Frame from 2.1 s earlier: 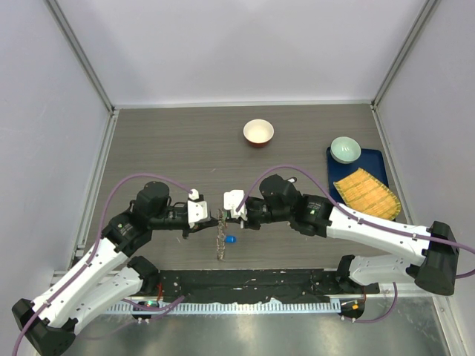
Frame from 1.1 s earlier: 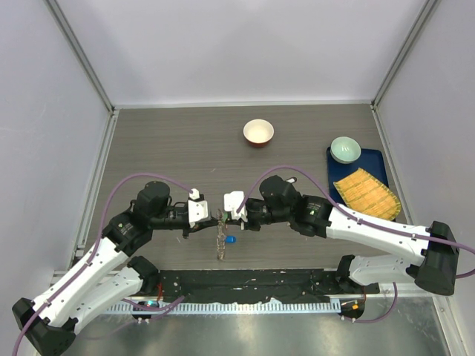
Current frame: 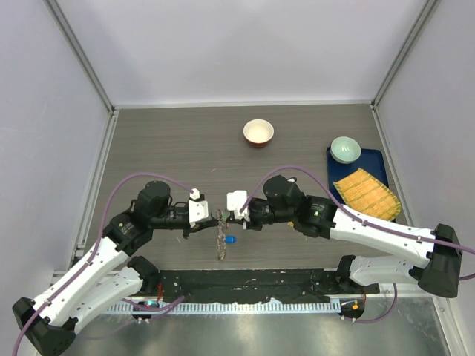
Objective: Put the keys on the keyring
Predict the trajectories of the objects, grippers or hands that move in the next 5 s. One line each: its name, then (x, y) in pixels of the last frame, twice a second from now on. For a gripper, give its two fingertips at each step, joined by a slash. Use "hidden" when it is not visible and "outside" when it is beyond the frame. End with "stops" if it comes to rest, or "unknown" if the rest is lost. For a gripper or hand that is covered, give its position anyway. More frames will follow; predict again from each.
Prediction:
large metal keyring: (221, 234) (221, 234) (221, 234) (221, 234) (221, 235) (222, 235) (222, 235) (222, 234) (216, 231) (204, 226) (203, 224)
key with blue tag: (230, 240) (230, 240) (230, 240) (230, 240) (230, 240) (230, 240) (230, 240) (230, 240) (222, 238) (203, 236) hidden
key with green tag: (226, 217) (226, 217) (225, 217) (225, 217) (224, 217) (225, 218) (224, 218) (224, 217) (217, 215) (203, 210) (198, 208)
key with red tag: hidden hidden hidden hidden hidden hidden hidden hidden hidden (252, 231) (238, 216)
robot's left gripper: (219, 223)/(219, 223) (219, 223)/(219, 223) (219, 223)/(219, 223) (219, 224)/(219, 224) (219, 224)/(219, 224) (219, 225)/(219, 225) (219, 224)/(219, 224) (219, 223)/(219, 223) (215, 217)/(215, 217) (201, 214)/(201, 214) (197, 213)/(197, 213)
robot's right gripper: (227, 220)/(227, 219) (227, 221)/(227, 220) (226, 221)/(226, 220) (226, 221)/(226, 221) (225, 221)/(225, 220) (222, 220)/(222, 220) (221, 220)/(221, 219) (227, 216)/(227, 215) (239, 215)/(239, 214) (251, 224)/(251, 223) (235, 207)/(235, 207)

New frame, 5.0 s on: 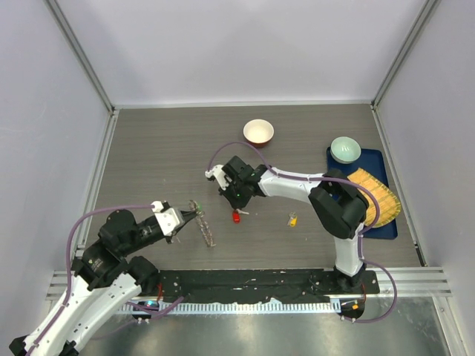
key with blue tag: hidden (202, 240) (200, 237) hidden (210, 236) (209, 235) (210, 235) (217, 236) (214, 232) hidden hidden
key with green tag: (198, 208) (198, 212) (197, 211) (198, 211) (199, 211) (199, 211) (199, 211) (206, 215) (205, 210) stops
key with red tag: (237, 216) (236, 216) (235, 216) (235, 217) (235, 217) (235, 217) (235, 215) (236, 204) (244, 222) (238, 219) (239, 220)
robot's right gripper: (235, 207)/(235, 207) (229, 208)/(237, 196) (239, 215)/(248, 204) (232, 209)/(239, 200) (230, 209)/(236, 202) (232, 211)/(237, 205) (235, 208)/(235, 208) (236, 193)/(237, 193) (244, 216)/(244, 216) (234, 213)/(235, 210) (235, 212)/(237, 207)

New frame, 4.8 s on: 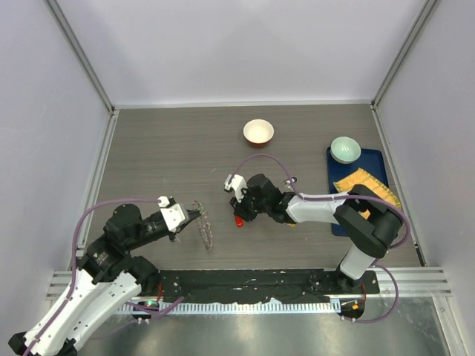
large metal keyring: (203, 225) (204, 225) (205, 225) (209, 226) (219, 230) (220, 227) (218, 230) (221, 238) (222, 231) (223, 228) (228, 233)
key with blue tag: hidden hidden hidden hidden (213, 227) hidden hidden (225, 240) (224, 228) stops
key with green tag: (202, 211) (202, 211) (203, 212) (206, 211) (216, 212) hidden hidden hidden (228, 215) (229, 211) (225, 217)
key with red tag: (239, 220) (239, 220) (236, 219) (236, 210) (237, 213) (238, 219) (238, 214) (233, 219) (227, 226) (228, 232) (230, 222)
robot's left gripper: (201, 213)/(201, 213) (201, 213)/(201, 213) (201, 213)/(201, 213) (204, 214)/(204, 214) (216, 213)/(216, 213) (215, 212)/(215, 212) (217, 219)/(217, 219) (219, 224)/(219, 224) (221, 222)/(221, 222) (221, 214)/(221, 214) (222, 218)/(222, 218)
robot's right gripper: (235, 214)/(238, 209) (235, 214)/(237, 210) (236, 214)/(236, 214) (238, 202)/(238, 202) (240, 208)/(240, 207) (239, 215)/(239, 214) (240, 206)/(241, 205) (233, 216)/(233, 215) (227, 222)/(227, 222) (227, 230)/(227, 229) (231, 218)/(232, 218)

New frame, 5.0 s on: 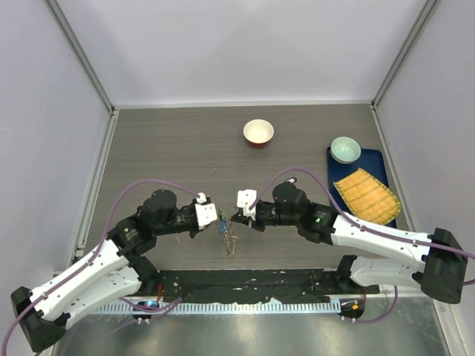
key with red tag: (230, 222) (231, 225) (230, 226) (229, 226) (229, 226) (232, 228) (235, 231) stops
robot's left gripper: (222, 218)/(222, 218) (223, 221)/(223, 221) (224, 221)/(224, 221) (224, 221)/(224, 221) (225, 223)/(225, 223) (225, 221)/(225, 221) (225, 220)/(225, 220) (226, 220)/(226, 220) (227, 221)/(227, 221) (230, 224)/(230, 224) (230, 226)/(230, 226)

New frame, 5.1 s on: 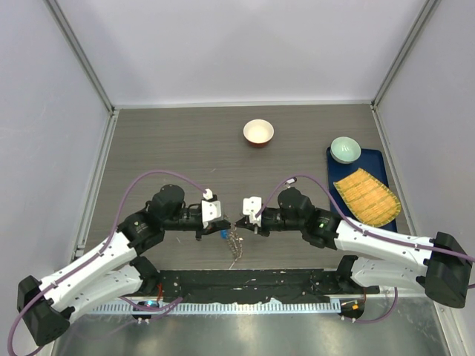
robot's left gripper: (231, 226)/(231, 226) (232, 227)/(232, 227) (231, 223)/(231, 223) (230, 220)/(230, 220) (230, 217)/(230, 217) (229, 207)/(229, 207) (222, 211)/(228, 222) (231, 220)/(232, 233) (234, 231)/(234, 234) (233, 230)/(233, 230) (230, 224)/(230, 224)

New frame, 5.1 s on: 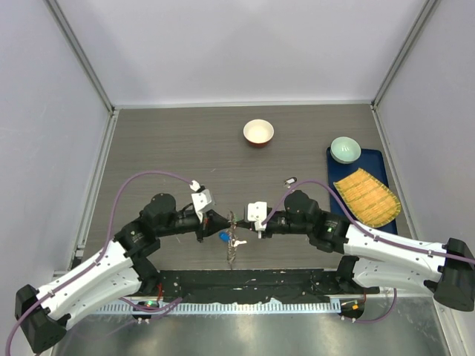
large metal keyring: (232, 237) (235, 232) (234, 232) (234, 233) (234, 235) (234, 237) (235, 238) (235, 238) (239, 238) (238, 229) (229, 225)
key with red tag: (237, 240) (236, 225) (237, 222) (239, 221) (240, 225) (240, 225) (239, 225) (239, 226) (241, 225) (238, 220) (234, 219)
robot's left gripper: (230, 222)/(230, 222) (230, 214)/(230, 214) (222, 204)/(224, 207) (221, 204)/(226, 211) (226, 214)/(227, 224) (232, 223)/(231, 231) (234, 221)/(234, 226) (234, 225)/(234, 225) (232, 221)/(232, 221) (231, 211)/(231, 211) (231, 206)/(231, 207)
robot's right gripper: (236, 224)/(236, 224) (234, 219)/(234, 219) (235, 219)/(235, 218) (236, 219)/(236, 218) (237, 223)/(237, 222) (237, 224)/(237, 223) (237, 224)/(237, 223) (237, 224)/(237, 223) (238, 220)/(239, 219) (236, 217)/(236, 217) (234, 214)/(234, 213)

